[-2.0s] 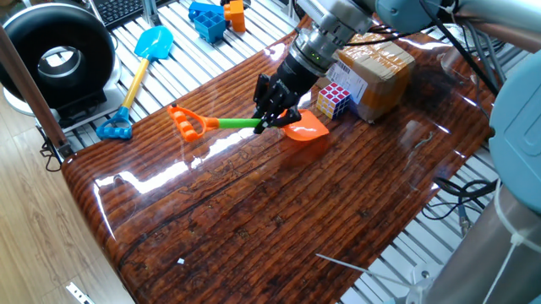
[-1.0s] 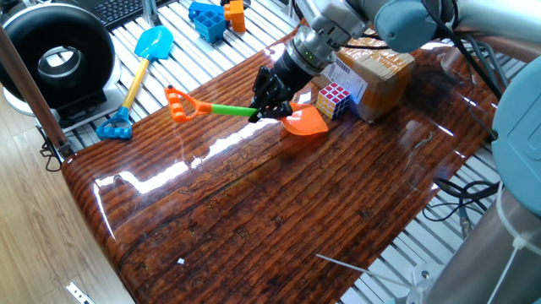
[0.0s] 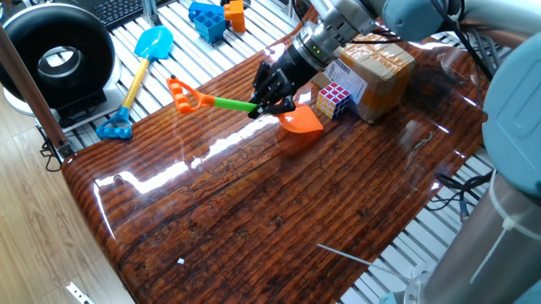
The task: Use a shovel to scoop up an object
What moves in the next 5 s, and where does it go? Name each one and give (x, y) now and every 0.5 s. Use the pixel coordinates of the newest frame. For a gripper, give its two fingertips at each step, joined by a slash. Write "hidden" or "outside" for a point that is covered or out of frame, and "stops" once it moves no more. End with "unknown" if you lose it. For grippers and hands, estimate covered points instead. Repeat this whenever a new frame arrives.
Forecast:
orange and green toy shovel: (247, 107) (247, 107) (256, 106) (256, 106) (264, 105) (273, 104) (275, 107) (278, 114) (280, 117) (271, 117) (270, 117)
gripper: (248, 117)/(245, 111) (253, 116)/(249, 110) (256, 116)/(252, 110) (258, 116)/(254, 110) (262, 116)/(258, 110) (271, 114)/(267, 109) (283, 116)/(278, 110) (288, 121)/(284, 116) (277, 126)/(273, 121) (269, 126)/(266, 121) (271, 123)/(269, 118)

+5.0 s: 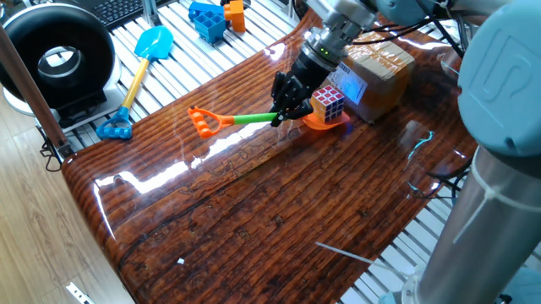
orange and green toy shovel: (270, 117) (270, 117) (281, 100) (282, 91) (292, 89) (292, 89) (295, 90) (295, 90) (296, 93) (298, 101) (300, 109)
Rubik's cube: (327, 104) (327, 104) (339, 99) (324, 105) (326, 106) (326, 106) (328, 109) (328, 109) (328, 113) (329, 123) (330, 133)
gripper: (269, 126)/(266, 121) (273, 118)/(272, 113) (274, 105)/(276, 100) (268, 100)/(272, 96) (270, 94)/(275, 91) (280, 91)/(285, 89) (283, 94)/(289, 92) (288, 98)/(294, 95) (290, 102)/(296, 100) (289, 106)/(294, 104) (286, 109)/(292, 107)

